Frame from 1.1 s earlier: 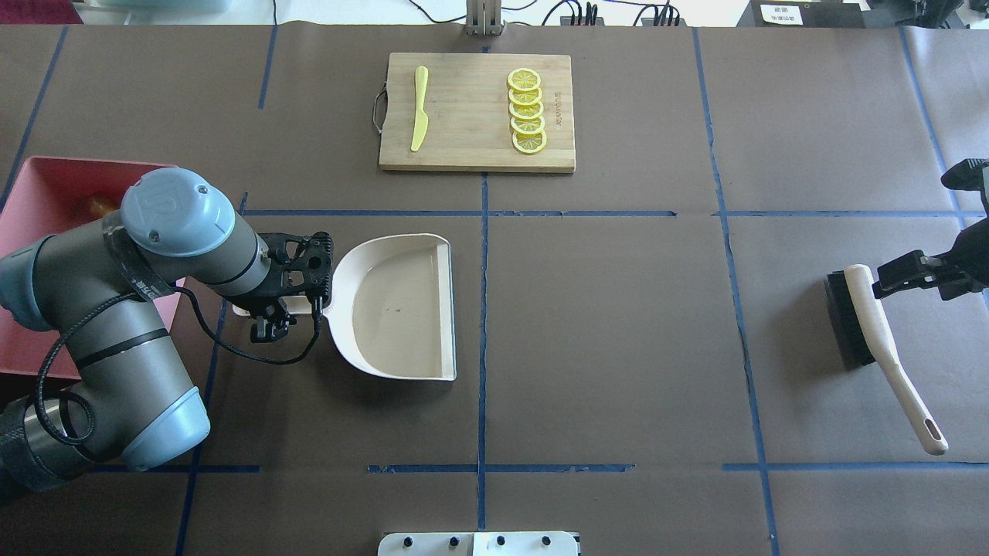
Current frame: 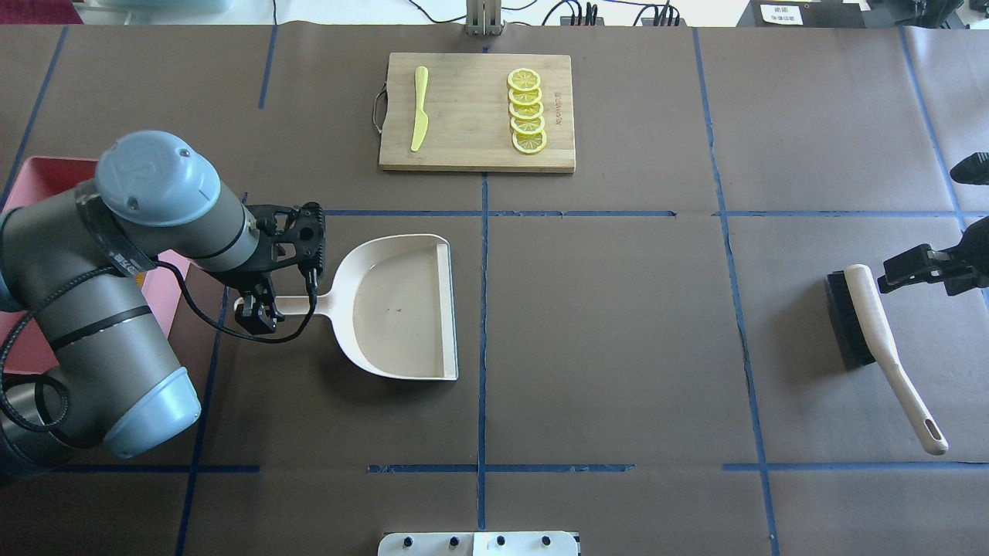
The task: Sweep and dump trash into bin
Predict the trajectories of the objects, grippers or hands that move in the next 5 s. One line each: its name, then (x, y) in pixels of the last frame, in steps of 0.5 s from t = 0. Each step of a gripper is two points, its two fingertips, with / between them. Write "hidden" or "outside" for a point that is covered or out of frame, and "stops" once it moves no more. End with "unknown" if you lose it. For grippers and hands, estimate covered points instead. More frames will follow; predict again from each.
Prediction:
robot's left gripper: (241, 224)/(250, 283) (98, 149)/(133, 202) outside outside outside outside stops
robot's right gripper: (883, 282)/(945, 285) (898, 258)/(963, 260) (898, 231)/(963, 234) (934, 203)/outside outside outside outside outside outside stops

